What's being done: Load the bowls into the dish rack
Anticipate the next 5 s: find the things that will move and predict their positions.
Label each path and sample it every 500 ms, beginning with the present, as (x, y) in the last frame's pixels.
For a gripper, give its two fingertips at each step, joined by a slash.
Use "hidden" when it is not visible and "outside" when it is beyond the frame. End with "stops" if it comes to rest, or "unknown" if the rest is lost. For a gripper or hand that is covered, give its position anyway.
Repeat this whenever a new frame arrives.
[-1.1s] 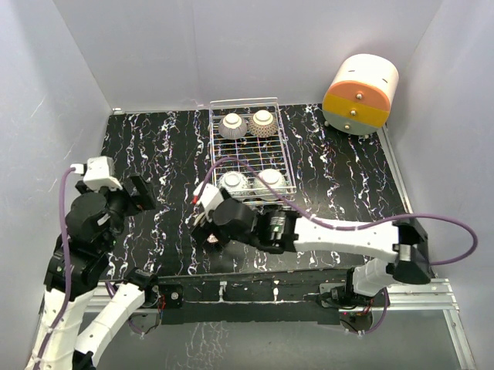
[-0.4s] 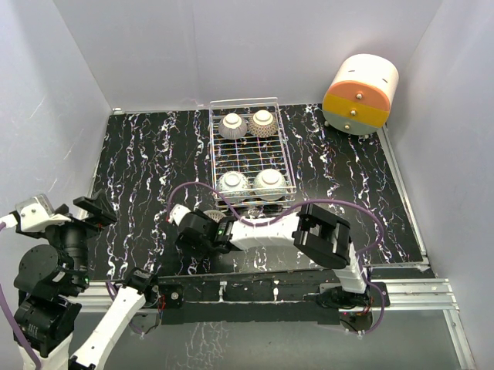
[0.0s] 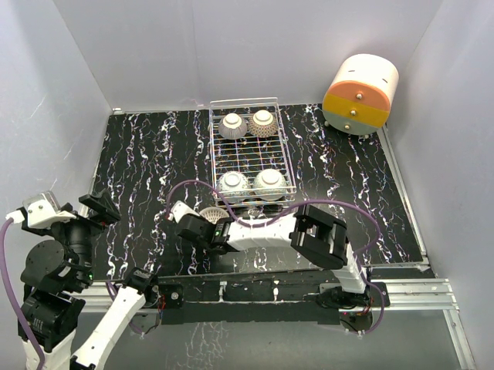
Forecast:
white bowl with brown pattern: (213, 219) hidden hidden (223, 145) (223, 146) (224, 145) (226, 143) (232, 144) (234, 146) (232, 150) (232, 150)
robot's right gripper: (202, 235)/(205, 230) (196, 241)/(198, 238) (192, 186)/(193, 185) (217, 134)/(218, 135) (219, 128)/(219, 130) (222, 132)/(223, 134) (225, 133)/(230, 143) (230, 135)/(243, 150) (227, 128)/(245, 140) (233, 139)/(252, 149) (232, 134)/(253, 139)

